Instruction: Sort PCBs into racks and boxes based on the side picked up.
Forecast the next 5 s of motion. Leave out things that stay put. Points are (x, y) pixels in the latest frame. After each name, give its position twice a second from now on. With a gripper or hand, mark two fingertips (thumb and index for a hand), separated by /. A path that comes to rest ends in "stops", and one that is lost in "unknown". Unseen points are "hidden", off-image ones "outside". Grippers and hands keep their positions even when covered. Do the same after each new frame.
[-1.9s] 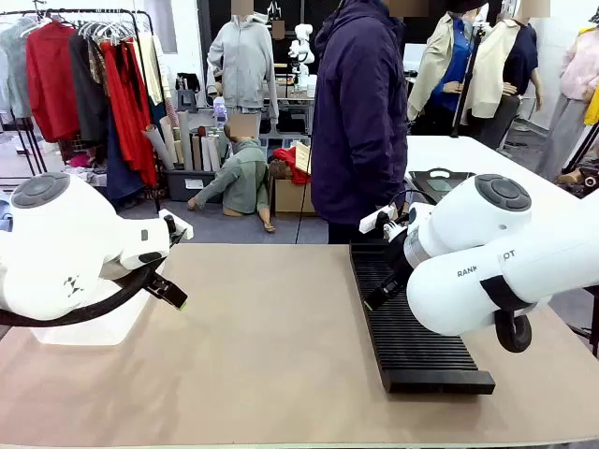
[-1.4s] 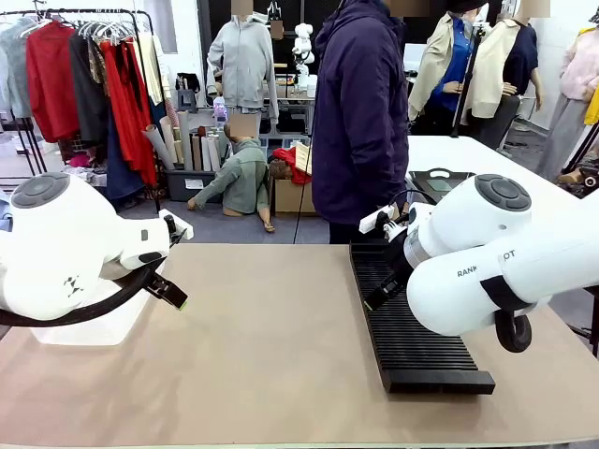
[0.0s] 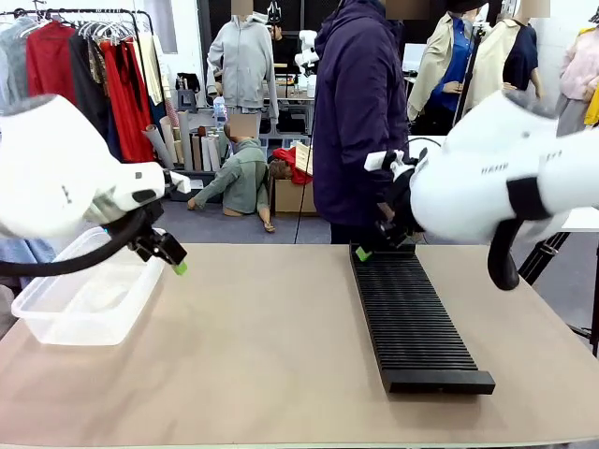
black tray: hidden (464, 187) (438, 182) (385, 184) (304, 204) (275, 211) (284, 213) (283, 215) (278, 213) (273, 214) (272, 214)
green circuit board: hidden hidden (410, 184) (360, 189) (281, 207) (251, 212) (272, 209) (273, 196) (275, 205) (269, 210) (265, 213)
green circuit board: hidden hidden (416, 172) (388, 178) (328, 200) (304, 208) (314, 210) (312, 210) (308, 206) (300, 206) (300, 206)
hand on the left: outside (474, 200)/(468, 211) (428, 194)/(420, 203) (334, 191)/(327, 199) (238, 200)/(228, 210) (266, 201)/(232, 207) (268, 201)/(255, 199) (275, 184)/(261, 189) (278, 189)/(267, 195) (271, 194)/(259, 199) (268, 196)/(255, 201)
hand on the right: outside (427, 157)/(421, 162) (431, 157)/(423, 162) (419, 165)/(408, 169) (366, 191)/(368, 204) (344, 199)/(343, 216) (354, 202)/(352, 219) (351, 200)/(351, 217) (345, 195)/(345, 211) (338, 195)/(339, 210) (337, 194)/(338, 211)
robot's left gripper: (182, 272)/(151, 258) (166, 237)/(137, 234) (136, 198)/(120, 214) (90, 184)/(86, 210) (61, 186)/(64, 213) (62, 187)/(65, 214) (62, 187)/(65, 214) (62, 187)/(65, 214) (62, 187)/(65, 214) (62, 187)/(65, 214) (90, 189)/(93, 219)
robot's right gripper: (393, 244)/(360, 255) (406, 226)/(373, 225) (449, 208)/(428, 190) (488, 203)/(486, 172) (506, 206)/(515, 172) stops

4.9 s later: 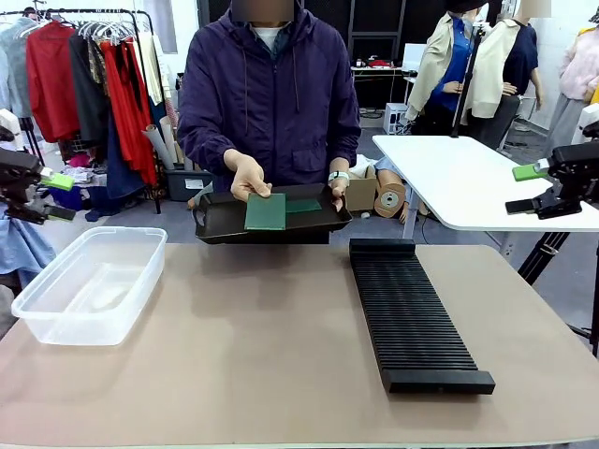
green circuit board: (266, 211) (261, 218) (257, 223) (255, 224) stops
green circuit board: (299, 206) (301, 209) (303, 212) (309, 211) stops
hand on the left: (269, 195)/(256, 200) (264, 200)/(252, 205) (261, 205)/(248, 209) (260, 206)/(246, 210) (259, 207)/(246, 210) (260, 209)/(247, 212) (260, 209)/(247, 212) (259, 208)/(246, 211) (259, 208)/(246, 211) (259, 208)/(245, 211) (249, 203)/(238, 208)
hand on the right: (337, 194)/(338, 210) (339, 198)/(339, 215) (342, 202)/(341, 220) (349, 202)/(348, 220) stops
robot's left gripper: (77, 187)/(80, 216) (141, 195)/(142, 226) (195, 201)/(196, 231) (224, 207)/(224, 236) (240, 206)/(240, 234) (250, 206)/(250, 231) (256, 215)/(255, 229) (257, 223)/(257, 224) stops

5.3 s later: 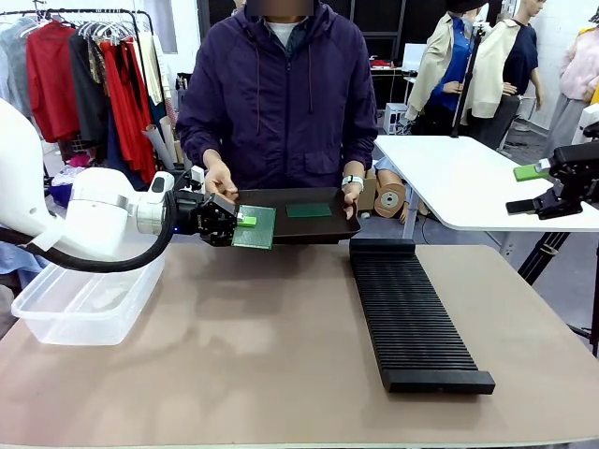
green circuit board: (254, 226) (254, 226) (254, 226) (253, 226) (241, 224) (194, 215) (148, 208) (118, 225) (114, 252) (117, 270) (115, 282)
hand on the left: (236, 194)/(226, 202) (218, 201)/(208, 208) (217, 203)/(207, 210) (217, 201)/(207, 208) (222, 200)/(211, 208) (221, 201)/(212, 208) (220, 203)/(210, 208) stops
hand on the right: (348, 200)/(348, 217) (347, 200)/(348, 217) (347, 203)/(347, 220) (349, 201)/(349, 218) (355, 201)/(357, 217) (350, 197)/(367, 210) (315, 201)/(341, 213) (303, 202)/(339, 214) (306, 202)/(341, 210) (310, 202)/(337, 206) (316, 203)/(331, 204)
robot's left gripper: (256, 225)/(256, 225) (256, 225)/(256, 225) (256, 225)/(256, 225) (256, 225)/(256, 225) (242, 219)/(242, 220) (190, 213)/(190, 214) (145, 206)/(144, 206) (119, 223)/(118, 223) (118, 250)/(117, 250) (120, 271)/(120, 271) (121, 283)/(121, 284)

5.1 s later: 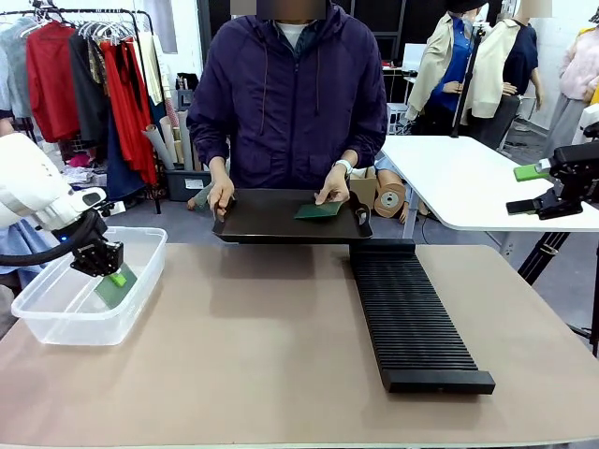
black tray: (292, 216) (293, 217) (294, 216) (295, 216) (295, 216) (293, 216) (292, 216) (291, 215) (288, 214) (283, 215) (276, 216)
green circuit board: (115, 284) (111, 290) (109, 296) stops
green circuit board: (318, 210) (316, 210) (317, 212) (317, 212) (317, 212) (317, 213) (316, 210) (314, 205) (305, 194) (294, 198) (291, 203)
hand on the left: (222, 207)/(213, 212) (222, 208)/(213, 213) (223, 208)/(214, 213) (224, 207)/(215, 213) (224, 207)/(215, 212) (223, 207)/(214, 212) (222, 207)/(213, 211) (222, 207)/(212, 211) (220, 206)/(211, 210) (214, 209)/(205, 212) (207, 210)/(197, 214)
hand on the right: (317, 203)/(330, 204) (314, 203)/(328, 204) (315, 204)/(327, 204) (316, 204)/(327, 205) (316, 203)/(327, 204) (315, 203)/(326, 204) (313, 199)/(325, 201) (310, 194)/(322, 196) (300, 182)/(314, 186) (289, 184)/(304, 189) (286, 190)/(301, 194)
robot's left gripper: (121, 285)/(120, 285) (123, 285)/(112, 288) (127, 268)/(102, 274) (126, 252)/(95, 258) (125, 249)/(94, 254) (126, 249)/(95, 254) (139, 223)/(114, 240) (131, 186)/(124, 216) (126, 165)/(134, 200) stops

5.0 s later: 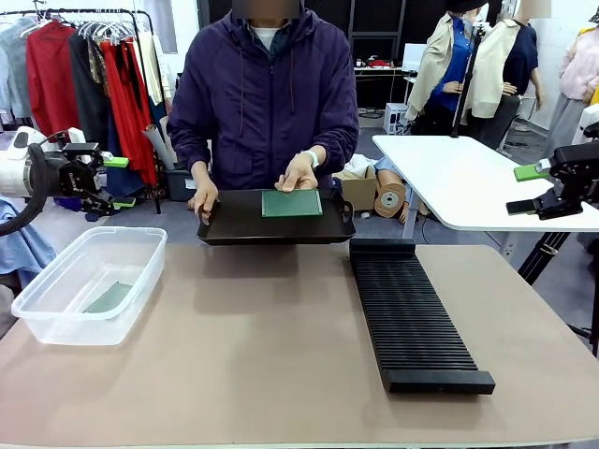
green circuit board: (291, 203) (294, 201) (297, 201) (305, 210) (311, 215) (313, 215) (315, 216) (317, 217) (318, 219) stops
hand on the right: (286, 190)/(301, 194) (289, 189)/(304, 192) (292, 189)/(307, 192) (301, 197)/(316, 199) (307, 201)/(322, 203) (308, 202)/(323, 204) (310, 202)/(325, 204) (311, 203)/(326, 204) stops
robot's right gripper: (507, 209)/(515, 175) (507, 209)/(515, 175) (507, 209)/(515, 176) (492, 208)/(498, 175) (467, 210)/(472, 177) (435, 224)/(438, 193) (400, 230)/(402, 203) (375, 228)/(380, 203) (353, 227)/(358, 203) (336, 226)/(339, 202) (330, 221)/(332, 199)

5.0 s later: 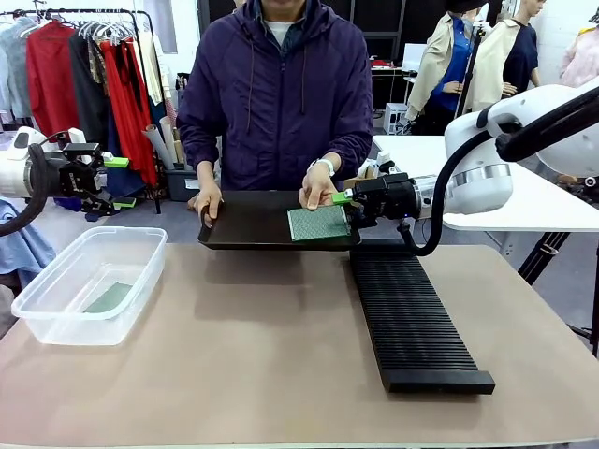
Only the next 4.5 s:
black tray: (279, 220) (279, 221) (278, 221) (276, 221) (272, 220) (267, 218) stops
green circuit board: (318, 223) (317, 220) (316, 218) (317, 222) (317, 222) (317, 222) (317, 222) (317, 222) (321, 219) (328, 214)
hand on the left: (212, 217)/(200, 218) (212, 218)/(200, 219) (212, 218)/(200, 219) (211, 217)/(198, 218) (206, 216)/(194, 216) (202, 215)/(189, 215) (200, 214)/(187, 213) stops
hand on the right: (312, 208)/(327, 208) (311, 206)/(326, 205) (310, 204)/(325, 203) (311, 208)/(326, 206) (324, 205)/(332, 209) (336, 202)/(338, 213) (341, 201)/(340, 214) stops
robot's right gripper: (330, 221)/(332, 199) (326, 217)/(326, 205) (325, 213)/(325, 212) (325, 216)/(325, 215) (326, 216)/(326, 215) (326, 216)/(326, 215) (326, 216)/(326, 215) (326, 216)/(326, 215) (326, 216)/(326, 215) (340, 207)/(340, 207)

